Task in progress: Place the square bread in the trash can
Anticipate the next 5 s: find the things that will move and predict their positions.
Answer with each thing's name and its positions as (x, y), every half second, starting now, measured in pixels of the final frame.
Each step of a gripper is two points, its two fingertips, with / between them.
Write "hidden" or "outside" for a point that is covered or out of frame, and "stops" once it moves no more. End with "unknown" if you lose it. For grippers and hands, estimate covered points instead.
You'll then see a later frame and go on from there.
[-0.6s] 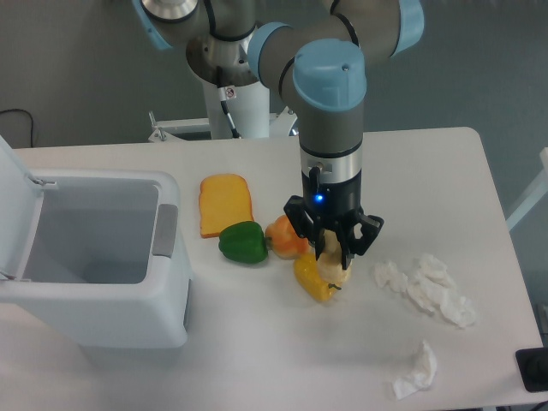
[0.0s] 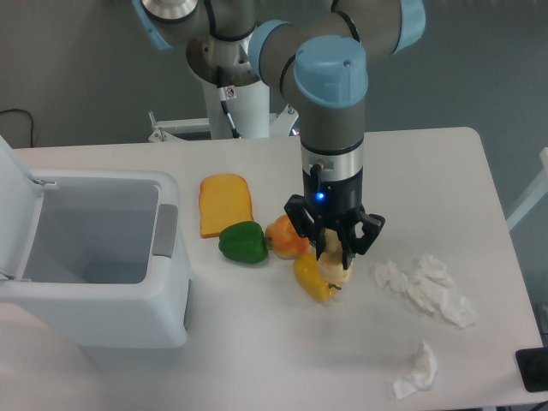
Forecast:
pale beige bread pastry: (334, 259) (331, 259) (329, 259) (310, 253) (278, 244) (246, 235) (186, 222) (125, 221) (99, 219) (118, 250) (137, 282)
gripper: (350, 267)/(325, 259) (351, 266)/(325, 258) (349, 267)/(323, 259) (338, 263)/(310, 255) (304, 252)/(273, 245) (277, 238)/(244, 233) (207, 229)/(172, 221) (145, 230)/(110, 220) (120, 229)/(85, 217) (128, 233)/(75, 214) (132, 233)/(72, 211)

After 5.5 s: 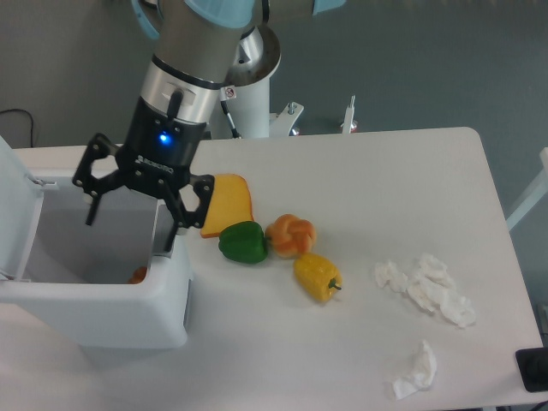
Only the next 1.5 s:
gripper: (164, 246)/(94, 222) (218, 253)/(150, 230) (263, 257)/(203, 236) (295, 263)/(245, 239)

